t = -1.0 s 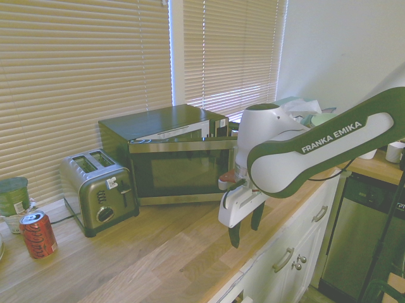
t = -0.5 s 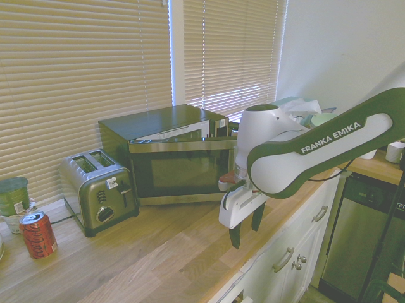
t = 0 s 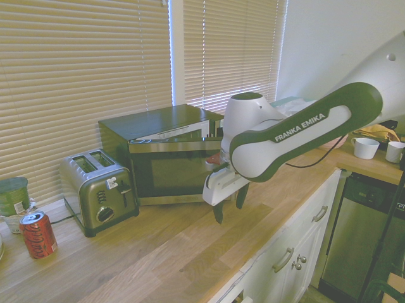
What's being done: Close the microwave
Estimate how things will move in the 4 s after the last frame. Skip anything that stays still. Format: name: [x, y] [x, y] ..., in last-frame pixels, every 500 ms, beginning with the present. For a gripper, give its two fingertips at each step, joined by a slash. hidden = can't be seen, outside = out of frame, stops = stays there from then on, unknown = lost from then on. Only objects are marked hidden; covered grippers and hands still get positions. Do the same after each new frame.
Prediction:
black and silver microwave door: [184, 172] [184, 172] [184, 172] [183, 171] [182, 168] [179, 163] [175, 160] stops
robot gripper: [220, 223]/[239, 209] [210, 206]/[231, 193] [201, 189]/[222, 176] [197, 172]/[218, 161] [190, 157]/[211, 148] [180, 149]/[202, 142] [173, 149]/[196, 142] [179, 160]/[201, 152] [189, 173]/[209, 164]

